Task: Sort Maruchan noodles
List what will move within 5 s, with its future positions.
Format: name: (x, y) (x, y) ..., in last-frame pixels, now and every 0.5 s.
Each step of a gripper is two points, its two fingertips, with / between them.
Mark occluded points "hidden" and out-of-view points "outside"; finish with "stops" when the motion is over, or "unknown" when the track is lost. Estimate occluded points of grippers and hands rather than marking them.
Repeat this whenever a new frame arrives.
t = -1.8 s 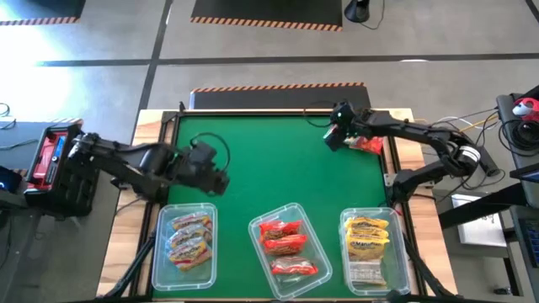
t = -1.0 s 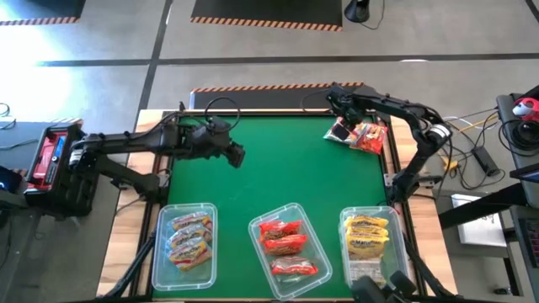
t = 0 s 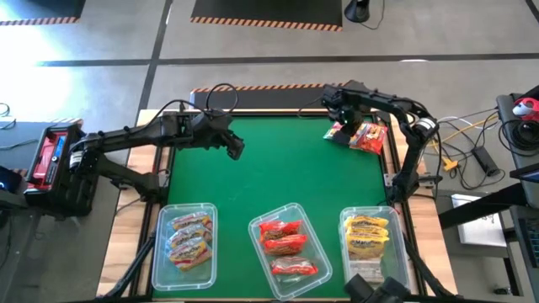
robot's right gripper: (353, 136)/(355, 133) (347, 142)/(349, 140) (342, 140)/(343, 138) (348, 128)/(350, 125) (333, 133)/(335, 131) (323, 138)/(324, 136) (345, 138)/(347, 135) (340, 140)/(341, 137) (349, 133)/(350, 131) (353, 133)/(353, 133) (343, 141)/(343, 141)

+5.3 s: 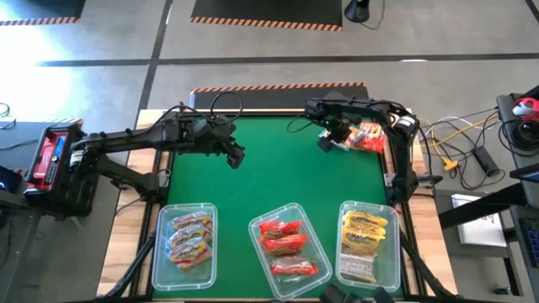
robot's left gripper: (236, 140)/(244, 148) (235, 140)/(243, 148) (236, 142)/(244, 151) (236, 148)/(244, 157) (235, 151)/(243, 159) stops
robot's right gripper: (345, 142)/(345, 142) (345, 140)/(345, 140) (339, 130)/(339, 130) (347, 125)/(347, 125) (357, 127)/(357, 127) (365, 127)/(365, 127) (362, 130)/(362, 130) (369, 124)/(369, 124) (357, 132)/(357, 132) (346, 137)/(346, 137) (348, 142)/(348, 142)

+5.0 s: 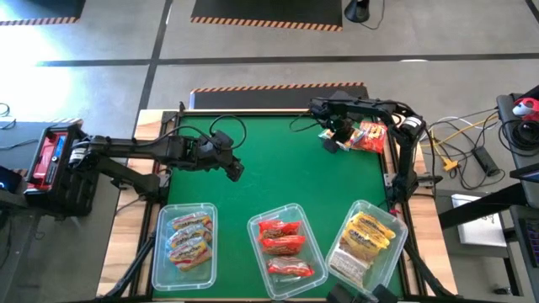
clear bin of yellow noodle packets: (366, 248) (368, 252) (368, 252) (370, 252) (372, 252) (373, 252) (373, 252) (376, 252) (382, 254) stops
robot's right gripper: (348, 142)/(348, 142) (356, 144)/(356, 144) (316, 130)/(316, 130) (313, 134)/(313, 134) (342, 147)/(342, 147) (367, 154)/(367, 154) (316, 122)/(316, 122) (293, 93)/(293, 93) (308, 115)/(308, 115) (334, 130)/(334, 130) (344, 140)/(344, 140)

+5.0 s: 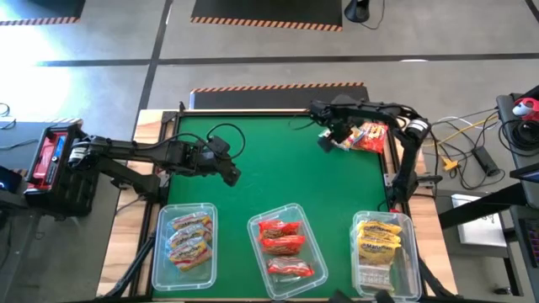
robot's left gripper: (226, 156)/(235, 164) (224, 156)/(233, 164) (224, 156)/(233, 164) (222, 156)/(231, 164) (219, 156)/(228, 163) (219, 156)/(227, 163) (218, 156)/(227, 163) (218, 156)/(227, 163) (213, 156)/(222, 163) stops
robot's right gripper: (344, 140)/(344, 140) (349, 141)/(349, 141) (344, 140)/(344, 140) (336, 136)/(336, 136) (332, 138)/(332, 138) (329, 141)/(329, 141) (300, 147)/(300, 147) (288, 147)/(288, 147) (290, 142)/(290, 142) (331, 115)/(331, 115) (346, 119)/(346, 119)

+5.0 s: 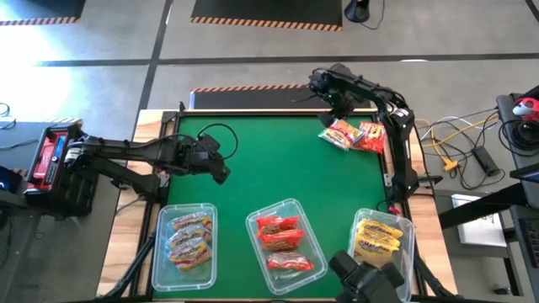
robot's left gripper: (213, 152)/(222, 160) (212, 150)/(221, 157) (212, 149)/(221, 156) (217, 146)/(226, 153) (217, 143)/(227, 151) (235, 137)/(244, 145) (262, 141)/(271, 148) (285, 145)/(292, 152) (294, 147)/(299, 156) stops
robot's right gripper: (346, 119)/(346, 119) (336, 117)/(336, 117) (349, 119)/(349, 119) (345, 129)/(345, 129) (334, 132)/(334, 132) (315, 125)/(315, 125) (328, 126)/(328, 126) (334, 133)/(334, 133) (344, 137)/(344, 137) (348, 140)/(348, 140) (347, 129)/(347, 129)

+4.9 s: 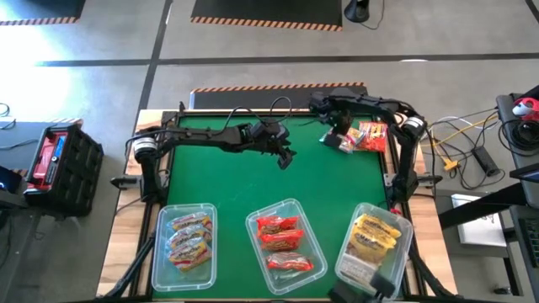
robot's left gripper: (291, 145)/(296, 153) (294, 145)/(299, 153) (297, 142)/(302, 150) (308, 137)/(313, 145) (320, 136)/(325, 143) (320, 136)/(324, 144) (330, 130)/(334, 137) (328, 125)/(331, 131) (324, 129)/(328, 133) (326, 131)/(329, 131) (325, 134)/(327, 134)
robot's right gripper: (346, 134)/(346, 134) (356, 123)/(356, 123) (347, 123)/(347, 123) (354, 124)/(354, 124) (352, 134)/(352, 134) (349, 138)/(350, 138) (350, 138)/(350, 137) (348, 133)/(348, 133) stops

